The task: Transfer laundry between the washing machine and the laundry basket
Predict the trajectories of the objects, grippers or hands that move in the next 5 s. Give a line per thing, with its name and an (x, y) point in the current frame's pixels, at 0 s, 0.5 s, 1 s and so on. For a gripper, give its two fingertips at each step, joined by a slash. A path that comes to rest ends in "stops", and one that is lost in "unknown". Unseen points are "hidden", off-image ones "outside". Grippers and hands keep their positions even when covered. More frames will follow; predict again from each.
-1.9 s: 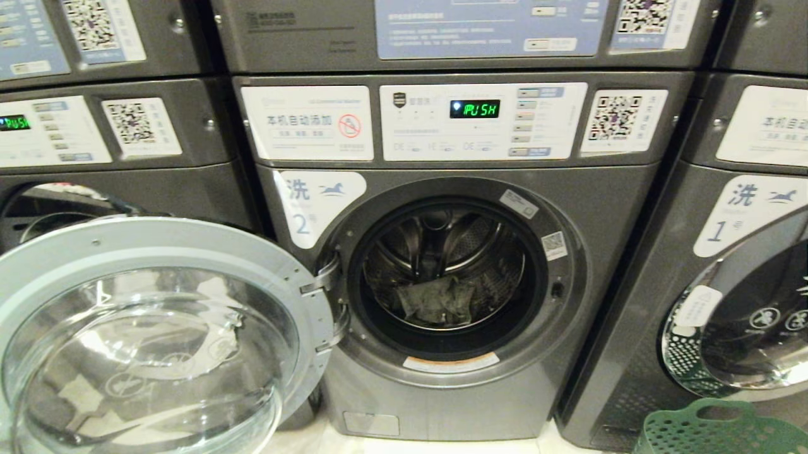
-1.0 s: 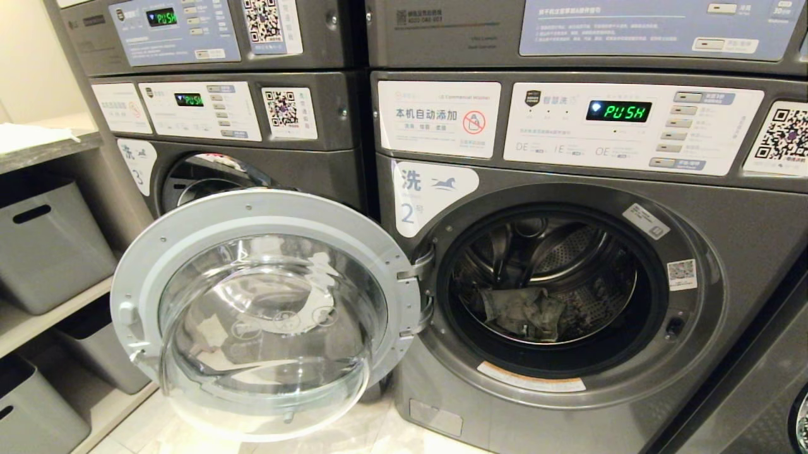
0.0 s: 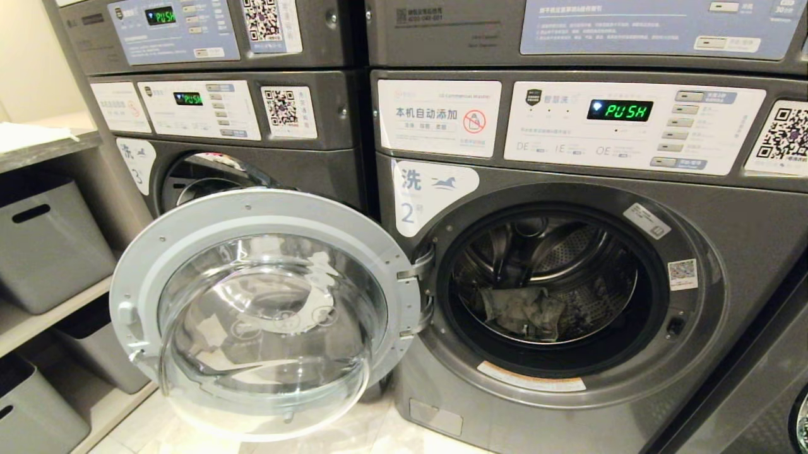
grey denim shorts: (525, 313) (533, 296) (540, 279) (543, 272) stops
round glass washer door: (265, 313) (247, 300) (228, 288) (219, 282) stops
right gripper: outside outside outside outside outside outside (669, 418)/(670, 407) (584, 357)/(586, 348) (541, 323)/(546, 315) (511, 299)/(518, 291) (507, 292)/(518, 284)

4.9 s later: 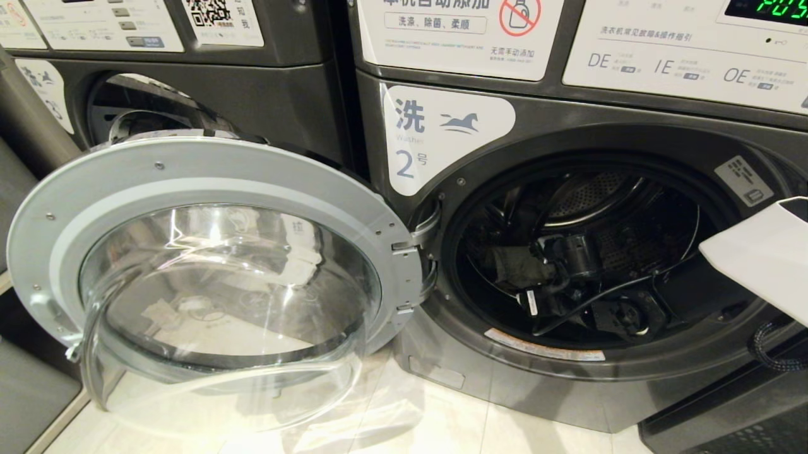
grey denim shorts: (543, 272) (543, 272) (543, 272) (543, 272) (543, 272) (543, 272) (543, 272) (543, 272) (539, 270) (555, 283) (578, 304)
right gripper: (509, 294)/(518, 286) (501, 287)/(518, 278) (494, 280)/(519, 270) (487, 274)/(520, 262) (490, 274)/(528, 262) (493, 272)/(529, 265) (502, 272)/(515, 268) (504, 272)/(512, 269) (504, 269)/(511, 265) (544, 284)/(551, 279) (600, 307)/(606, 300)

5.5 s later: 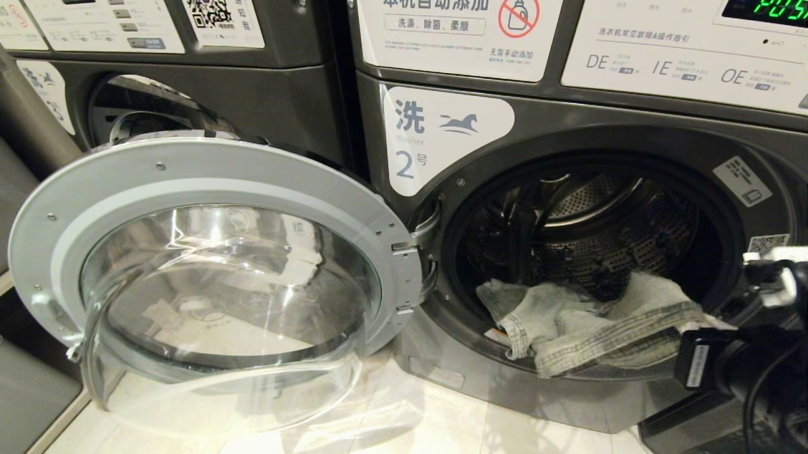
grey denim shorts: (603, 325) (698, 375) (742, 371) (702, 381) (706, 378) (709, 376) (735, 387) (739, 393) (734, 388) (723, 372) (711, 357)
round glass washer door: (215, 281) (215, 281) (215, 281) (212, 283) (167, 310) (123, 336) (72, 390) (57, 410) (53, 416) stops
right gripper: (659, 332)/(664, 323) outside outside outside outside outside outside outside outside outside (776, 248)/(781, 242)

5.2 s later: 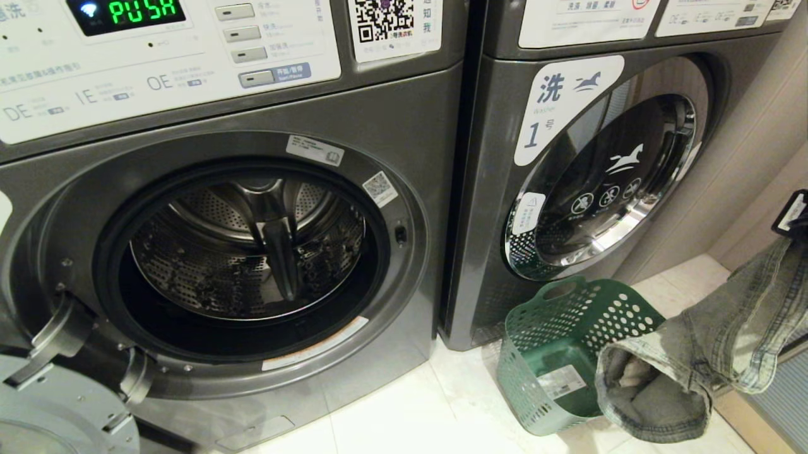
grey denim shorts: (707, 351) (683, 310) (667, 309) (642, 357) (571, 371) stops
right gripper: (776, 248)/(781, 242) (759, 228)/(763, 221) (744, 225)/(755, 211) (735, 246)/(759, 221) (727, 261)/(747, 241) (715, 300)/(717, 294) (721, 433)/(725, 428) outside outside outside outside

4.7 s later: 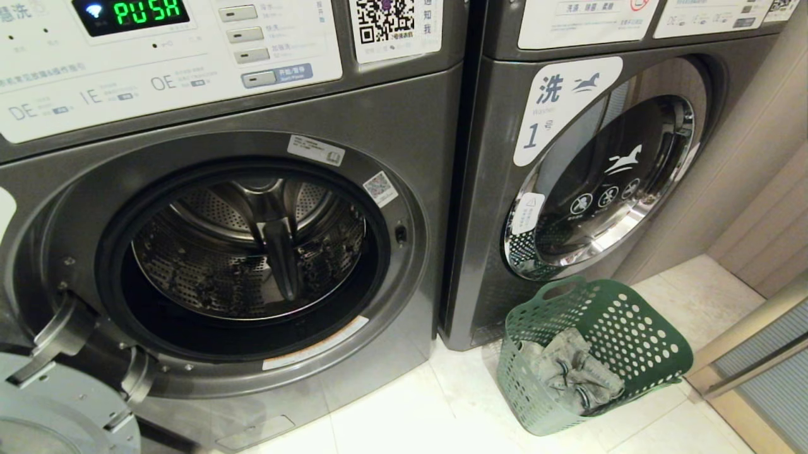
grey denim shorts: (572, 372) (572, 372) (573, 372) (604, 389) (674, 428) (702, 441) (698, 448) hidden hidden (667, 435) (660, 424)
round glass washer door: (53, 416) (53, 416) (54, 414) (71, 390) (106, 344) (124, 333) (133, 339) (137, 345) (142, 343) (161, 314) (181, 289)

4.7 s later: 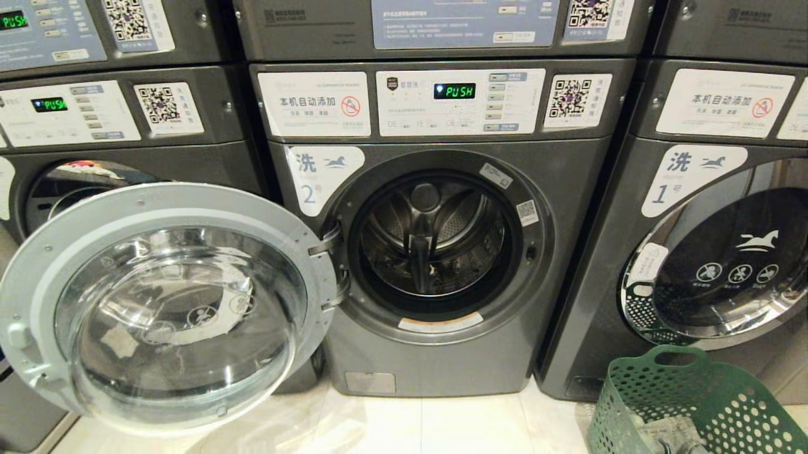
grey denim shorts: (667, 435) (658, 420) stops
round glass washer door: (168, 304) (187, 282) (187, 282) (187, 282) (185, 282) (184, 282) (184, 282) (184, 282) (179, 301) (198, 331) (338, 333)
left gripper: outside outside outside outside outside outside (61, 161)/(58, 168) (90, 193)/(87, 200) (84, 215)/(81, 222) (113, 224)/(110, 234) (174, 291)/(167, 309)

